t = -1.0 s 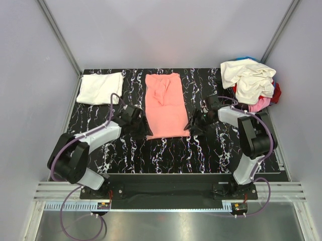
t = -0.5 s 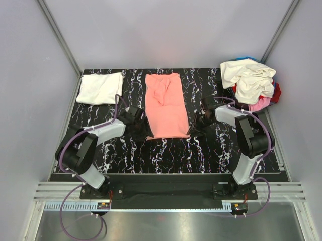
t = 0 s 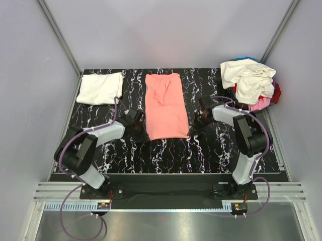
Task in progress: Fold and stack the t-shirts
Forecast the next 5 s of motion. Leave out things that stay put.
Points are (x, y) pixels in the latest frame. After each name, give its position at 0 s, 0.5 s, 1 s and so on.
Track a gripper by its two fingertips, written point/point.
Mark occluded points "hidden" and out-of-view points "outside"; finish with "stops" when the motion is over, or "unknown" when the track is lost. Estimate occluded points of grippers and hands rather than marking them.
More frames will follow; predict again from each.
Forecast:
salmon pink t-shirt: (166, 107) (166, 107) (168, 122) (171, 131) (171, 127) (170, 122) (170, 118) (170, 118) (170, 118) (170, 118) (147, 107)
robot's left gripper: (147, 140)/(149, 139) (150, 138)/(150, 138) (154, 153)/(154, 153) (154, 165)/(154, 165) (147, 143)/(147, 143) (146, 126)/(146, 126) (134, 112)/(148, 106) (135, 115)/(148, 109) (145, 116)/(153, 111) (153, 111)/(154, 111) (133, 84)/(133, 84)
robot's right gripper: (188, 135)/(189, 135) (188, 135)/(188, 135) (194, 146)/(194, 146) (201, 153)/(201, 153) (198, 134)/(198, 134) (195, 117)/(195, 117) (185, 95)/(199, 100) (191, 111)/(205, 118) (189, 132)/(201, 139) (186, 135)/(196, 141) (186, 135)/(196, 142)

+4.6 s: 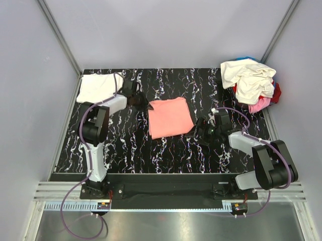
salmon pink t-shirt: (170, 117) (141, 104) (119, 95) (114, 87) (110, 81) (106, 78) (102, 78) (101, 84) (98, 86) stops
robot's left gripper: (152, 108)/(152, 108) (129, 79)/(129, 79) (110, 78)/(111, 78) (107, 67)/(108, 67) (101, 63)/(102, 63) (97, 59)/(97, 59) (93, 60)/(94, 60) (89, 65)/(93, 64) (75, 64)/(88, 56) (102, 67)/(118, 61) (117, 124)/(132, 120)

